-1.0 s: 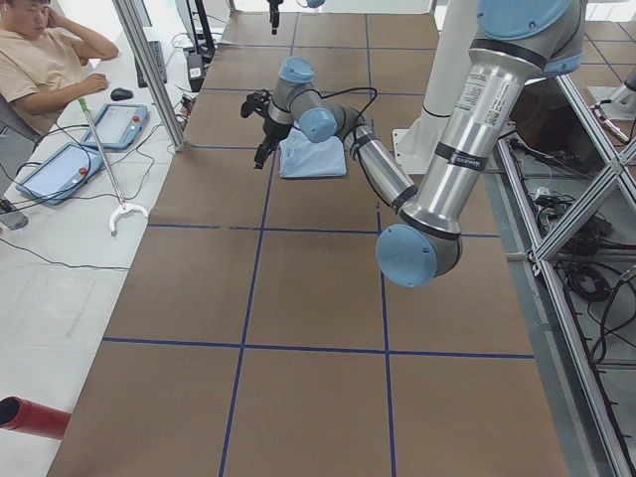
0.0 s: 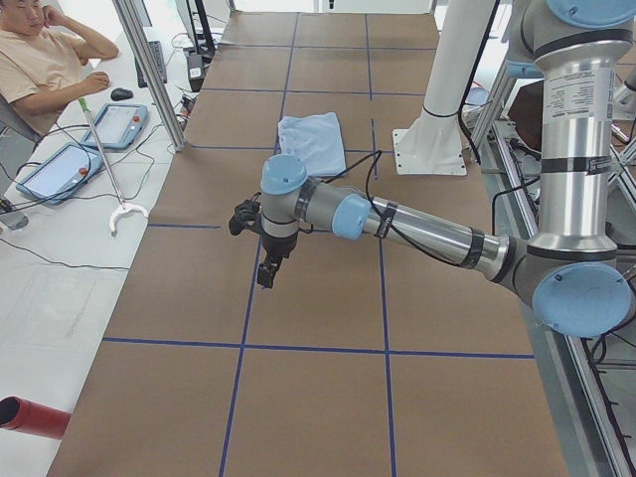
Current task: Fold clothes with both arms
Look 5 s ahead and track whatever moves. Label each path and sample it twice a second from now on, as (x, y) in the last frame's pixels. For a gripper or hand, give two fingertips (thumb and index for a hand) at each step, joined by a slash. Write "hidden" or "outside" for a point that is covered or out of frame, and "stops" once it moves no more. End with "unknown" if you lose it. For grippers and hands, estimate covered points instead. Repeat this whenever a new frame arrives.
human hand on the right: (47, 24)/(44, 13) (58, 36)/(53, 35) (69, 48)/(62, 55) outside (99, 68)/(101, 80) stops
robot's left gripper: (268, 284)/(284, 257) (286, 326)/(303, 296) (290, 334)/(306, 303) (295, 345)/(310, 313) (308, 363)/(319, 327) (309, 358)/(315, 320) (305, 354)/(310, 315) (300, 351)/(306, 313) (299, 350)/(306, 313) (300, 351)/(306, 313) (304, 354)/(310, 316)

